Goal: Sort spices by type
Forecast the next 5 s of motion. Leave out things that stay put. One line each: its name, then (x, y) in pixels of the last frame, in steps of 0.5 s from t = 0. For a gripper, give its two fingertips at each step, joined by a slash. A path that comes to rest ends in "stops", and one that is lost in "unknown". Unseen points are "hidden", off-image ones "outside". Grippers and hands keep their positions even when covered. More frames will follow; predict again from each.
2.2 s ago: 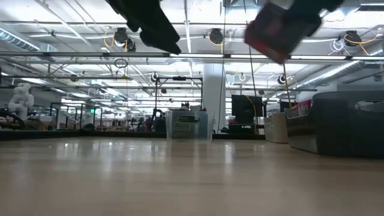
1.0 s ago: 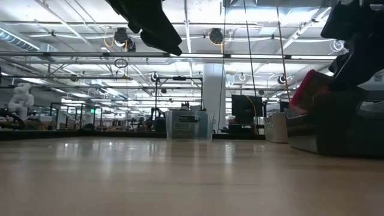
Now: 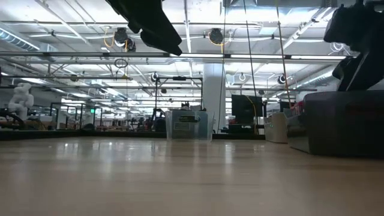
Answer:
red spice tin: (350, 118) (353, 120) (354, 121) (354, 121) (351, 121) (348, 122) (345, 122) stops
robot's left gripper: (182, 55)/(181, 44) (183, 54)/(182, 44) (181, 59)/(179, 50) (180, 61)/(178, 53) (180, 61)/(178, 53) (182, 60)/(180, 51) (186, 19)/(184, 6) (158, 1)/outside (138, 15)/outside (135, 19)/(132, 2) (115, 33)/(110, 15)
robot's right gripper: (348, 95)/(335, 104) (360, 59)/(350, 72) (383, 83)/(383, 83) outside (368, 100)/(368, 100) (362, 83)/(362, 83) outside outside (294, 57)/(294, 57) (281, 22)/(281, 22) (285, 37)/(285, 37)

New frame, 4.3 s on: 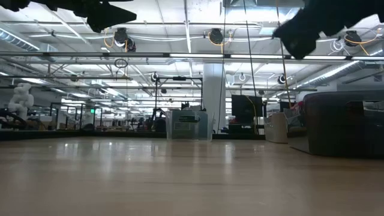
robot's left gripper: (138, 16)/outside (123, 27)/(119, 10) (110, 41)/(105, 24) (110, 53)/(106, 38) (106, 73)/(103, 59) (113, 74)/(110, 65) (115, 74)/(109, 62) (110, 82)/(109, 72) (109, 85)/(109, 76) stops
robot's right gripper: (275, 37)/(275, 37) (285, 18)/(285, 18) (288, 52)/(288, 52) (289, 68)/(289, 68) (290, 68)/(290, 68) (290, 68)/(290, 68) (292, 74)/(292, 74) stops

